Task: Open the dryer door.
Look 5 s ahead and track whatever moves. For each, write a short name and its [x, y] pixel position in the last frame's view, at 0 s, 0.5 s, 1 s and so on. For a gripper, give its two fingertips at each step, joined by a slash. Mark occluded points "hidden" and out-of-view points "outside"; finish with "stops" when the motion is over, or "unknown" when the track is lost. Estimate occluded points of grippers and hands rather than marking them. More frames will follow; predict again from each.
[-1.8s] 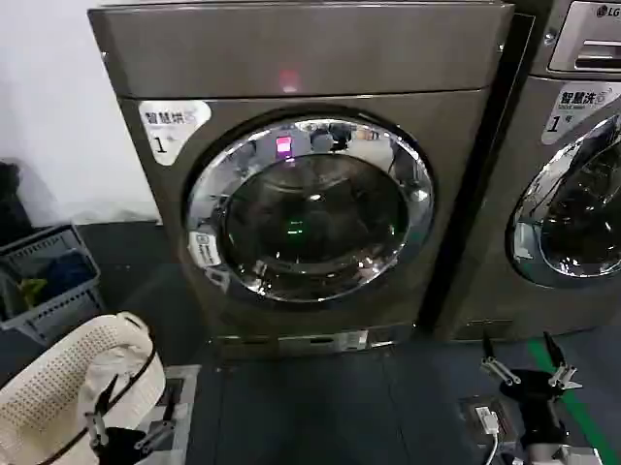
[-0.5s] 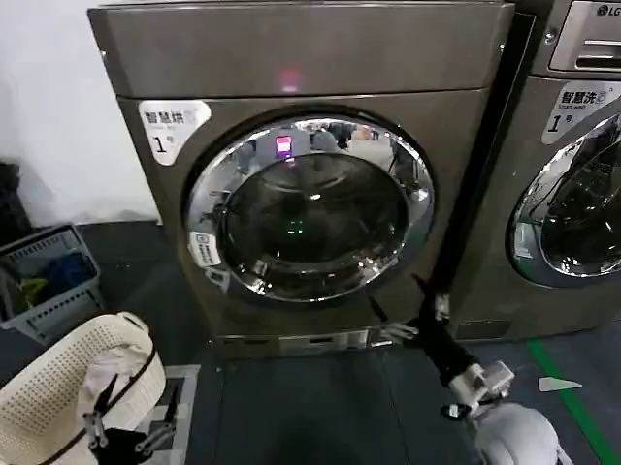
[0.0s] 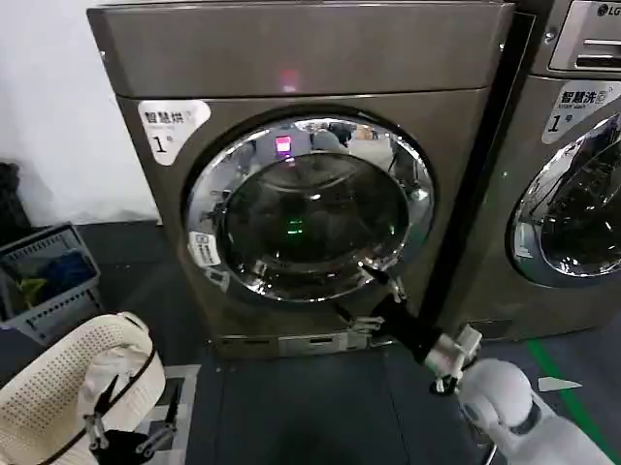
round glass dryer door: [310, 210] [310, 210] [310, 210] [310, 210] [310, 210] [310, 210] [310, 210] [310, 210] [310, 214] [309, 226] [309, 243]
left gripper: [116, 376]/[177, 387] [116, 376]/[177, 387] [116, 377]/[177, 388] [116, 378]/[177, 388] [116, 377]/[178, 388] [116, 377]/[178, 388] [116, 377]/[178, 388] [115, 376]/[176, 388] [115, 372]/[175, 385] [107, 349]/[166, 360] [101, 318]/[163, 326]
right gripper: [332, 303]/[361, 264] [306, 303]/[332, 263] [276, 299]/[301, 259] [247, 295]/[271, 255] [230, 292]/[254, 252] [217, 288]/[241, 249] [203, 283]/[227, 243] [192, 283]/[217, 243] [194, 295]/[218, 252] [206, 326]/[223, 275] [222, 365]/[230, 302]

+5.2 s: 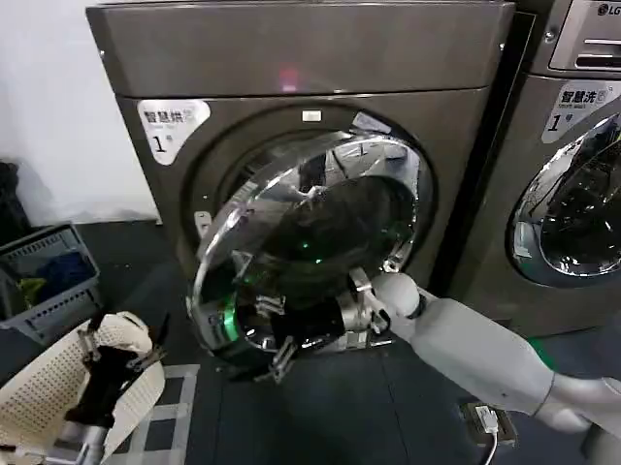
round glass dryer door: [310, 251] [318, 268] [337, 287] [359, 296] [382, 306] [402, 313] [419, 318] [443, 322] [489, 321] [526, 318] [549, 310]
left gripper: [104, 308]/[168, 314] [146, 283]/[198, 309] [185, 280]/[234, 313] [223, 279]/[268, 319] [260, 278]/[302, 324] [294, 279]/[334, 328] [325, 281]/[366, 330] [360, 281]/[401, 332] [409, 274]/[450, 332] [453, 266]/[493, 329] [488, 256]/[526, 318]
right gripper: [229, 379]/[235, 312] [269, 414]/[260, 338] [316, 455]/[296, 368] [371, 442]/[347, 362] [425, 429]/[397, 356] outside outside outside outside outside outside

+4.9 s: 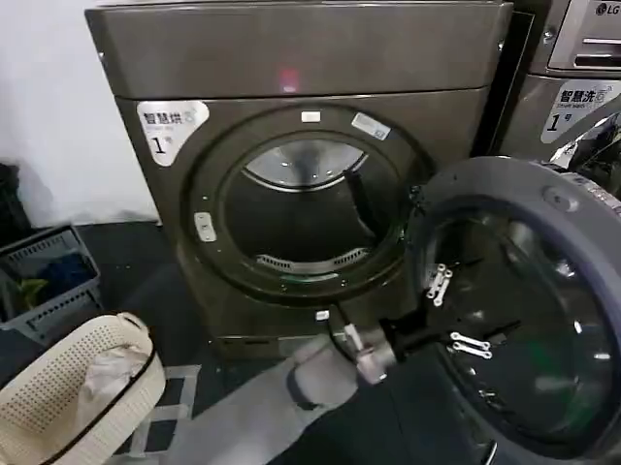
round glass dryer door: [545, 312] [564, 299] [569, 276] [563, 254] [560, 247] [556, 240] [558, 243] stops
left gripper: [482, 259]/[521, 322] [508, 245]/[545, 304] [515, 237]/[549, 290] [487, 238]/[518, 284] [483, 235]/[515, 279] [479, 231]/[511, 274] [491, 238]/[526, 287] [504, 245]/[540, 299] [421, 263]/[455, 315] [338, 281]/[370, 331] [268, 302]/[297, 338]

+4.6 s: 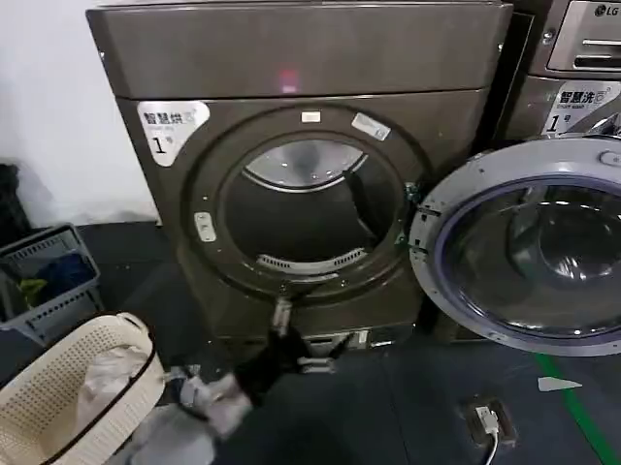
left gripper: [321, 285]/[353, 334] [254, 307]/[282, 339] [187, 328]/[212, 345] [130, 349]/[150, 351] [111, 363]/[125, 360] [100, 378]/[114, 377] [98, 392]/[113, 395] [98, 399]/[113, 402] [99, 401]/[115, 404] [101, 403]/[116, 405] [103, 405]/[117, 405]

